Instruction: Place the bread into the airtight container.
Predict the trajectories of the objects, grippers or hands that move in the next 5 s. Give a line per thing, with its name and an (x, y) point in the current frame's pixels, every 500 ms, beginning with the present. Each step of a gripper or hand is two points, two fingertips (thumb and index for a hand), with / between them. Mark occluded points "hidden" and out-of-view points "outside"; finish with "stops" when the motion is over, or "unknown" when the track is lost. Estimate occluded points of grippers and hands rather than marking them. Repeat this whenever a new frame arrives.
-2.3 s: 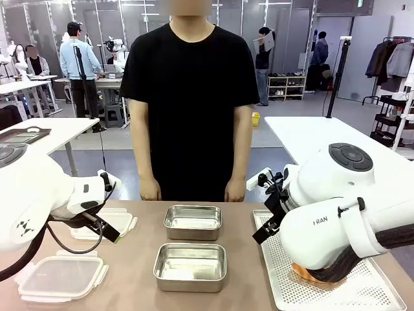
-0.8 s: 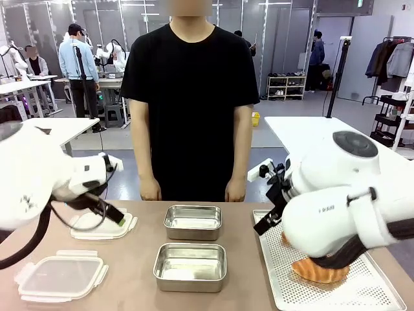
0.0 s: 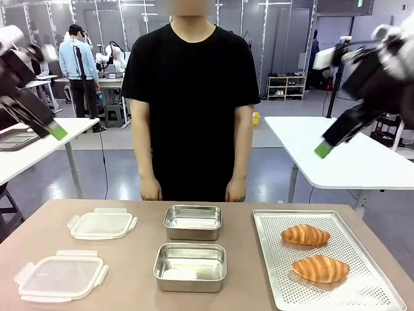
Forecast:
right gripper: (320, 155)/(317, 152) (384, 139)/(382, 136) outside outside outside outside outside (410, 206)/(392, 184) (402, 234)/(378, 204) (395, 258)/(367, 220) (380, 267)/(354, 232)

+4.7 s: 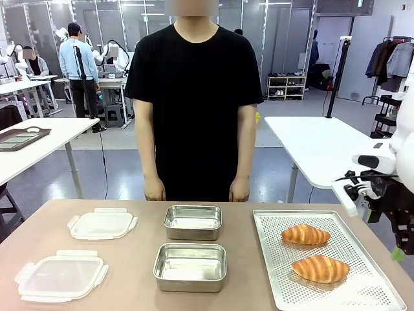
large golden croissant: (320, 269) (320, 269) (320, 269) (320, 269) (320, 269) (320, 269) (322, 260) (316, 250) (275, 242) (238, 237) (221, 244)
right gripper: (395, 259)/(367, 221) (369, 272)/(345, 239) (349, 275)/(329, 244) (341, 280)/(324, 248) (332, 283)/(318, 254) (327, 282)/(318, 262) (327, 270)/(320, 255) (319, 258)/(314, 244) (277, 249)/(274, 237) (239, 245)/(239, 232) (221, 253)/(221, 239)

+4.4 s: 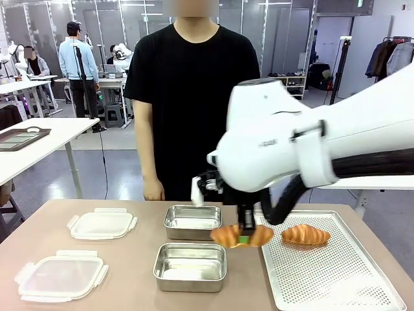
large golden croissant: (242, 236) (225, 243) (207, 249) (190, 256) (195, 264) (195, 267) stops
right gripper: (243, 243)/(243, 231) (224, 251)/(224, 238) (206, 260)/(206, 245) (187, 268)/(188, 253) (186, 267)/(188, 246) (186, 267)/(188, 244) (186, 267)/(188, 244) (186, 267)/(188, 244) (190, 246)/(192, 226) (197, 210)/(198, 195) (229, 187)/(226, 176)

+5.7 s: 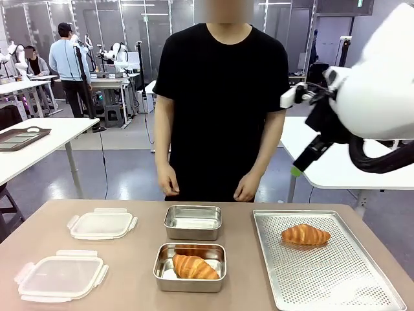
clear plastic clip lid: (61, 277) (61, 277) (70, 272) (91, 260) (176, 256) (190, 261) stops
right gripper: (294, 174)/(287, 164) (314, 198)/(310, 192) (326, 195)/(328, 189) (393, 161)/(397, 157) outside outside outside outside outside outside outside
hand on the left: (178, 190)/(174, 194) (124, 209)/(117, 213) (111, 239)/(96, 244) (101, 218)/(87, 224) (143, 243)/(136, 248) (155, 255)/(148, 262) (184, 242)/(176, 265) (186, 238)/(193, 277) (183, 245)/(168, 278) (158, 255)/(147, 279) (165, 197)/(159, 207)
hand on the right: (235, 196)/(237, 200) (238, 199)/(234, 205) (242, 225)/(234, 232) (246, 236)/(237, 248) (237, 252)/(238, 259) (224, 257)/(235, 268) (207, 245)/(213, 265) (203, 239)/(197, 278) (206, 245)/(218, 276) (232, 254)/(249, 275) (276, 197)/(282, 202)

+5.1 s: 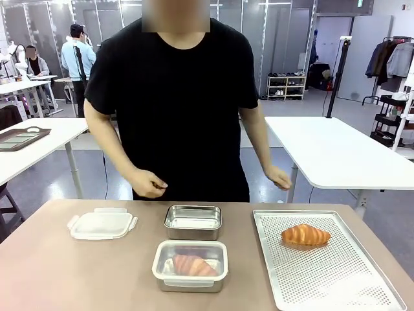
right gripper: outside (384, 183)/(383, 178) (349, 196)/(347, 191) (325, 213)/(321, 202) (318, 224)/(309, 206) (316, 226)/(307, 207) (313, 230)/(305, 211) (307, 232)/(299, 214) (306, 235)/(298, 217) (308, 238)/(300, 223) (307, 237)/(302, 225)
hand on the left: (166, 185)/(161, 192) (164, 197)/(160, 201) (181, 195)/(176, 199) (174, 192)/(171, 197) (160, 192)/(157, 197) stops
hand on the right: (285, 186)/(289, 188) (251, 194)/(251, 198) (252, 199)/(255, 203) (238, 197)/(241, 201) (217, 196)/(220, 201) (231, 195)/(233, 200) (227, 196)/(230, 201) stops

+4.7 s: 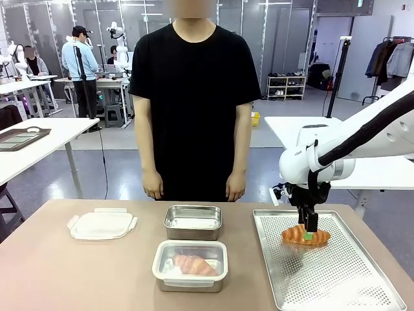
golden croissant: (305, 235) (306, 232) (301, 223) (285, 214) (264, 207) (240, 207) (216, 208) (199, 215) (195, 216) (193, 216) (193, 226)
right gripper: (308, 239)/(301, 224) (307, 235)/(303, 226) (301, 225)/(298, 218) (285, 215)/(283, 209) (265, 209)/(263, 202) (241, 209)/(239, 203) (216, 210)/(216, 203) (197, 217)/(198, 210) (194, 221)/(194, 213) (193, 222)/(193, 211) (193, 220)/(194, 207)

